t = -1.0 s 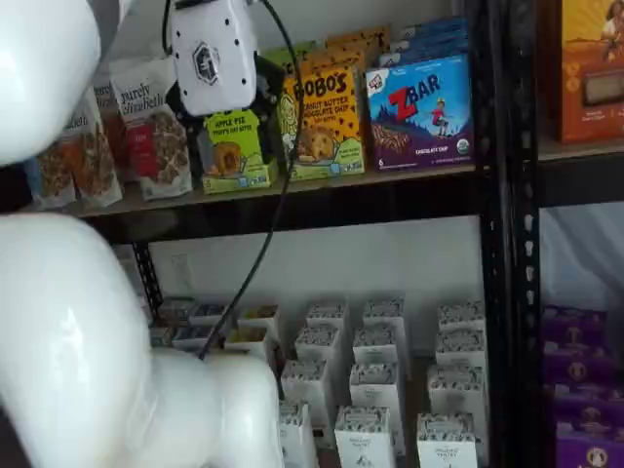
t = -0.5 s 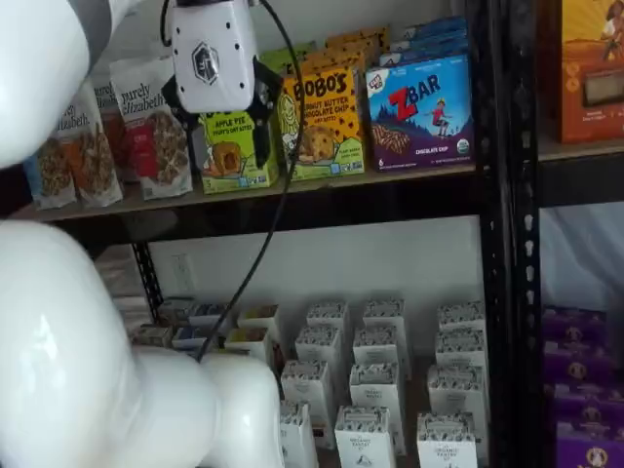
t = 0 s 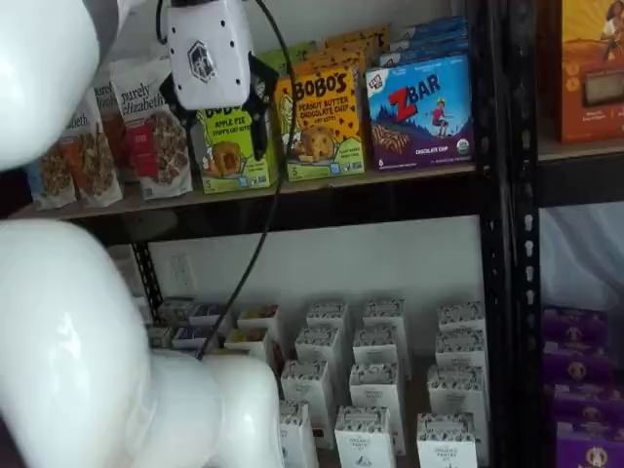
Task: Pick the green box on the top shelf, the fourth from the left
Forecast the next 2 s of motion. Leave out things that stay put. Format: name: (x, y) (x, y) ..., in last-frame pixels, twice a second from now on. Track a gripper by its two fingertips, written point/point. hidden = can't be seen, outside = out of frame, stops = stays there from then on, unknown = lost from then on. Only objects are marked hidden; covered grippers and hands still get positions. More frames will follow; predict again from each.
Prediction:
white robot gripper with black fingers: (193, 166)/(258, 160) (199, 148)/(260, 141) (204, 130)/(261, 123) (202, 115)/(257, 107) (201, 99)/(254, 91)

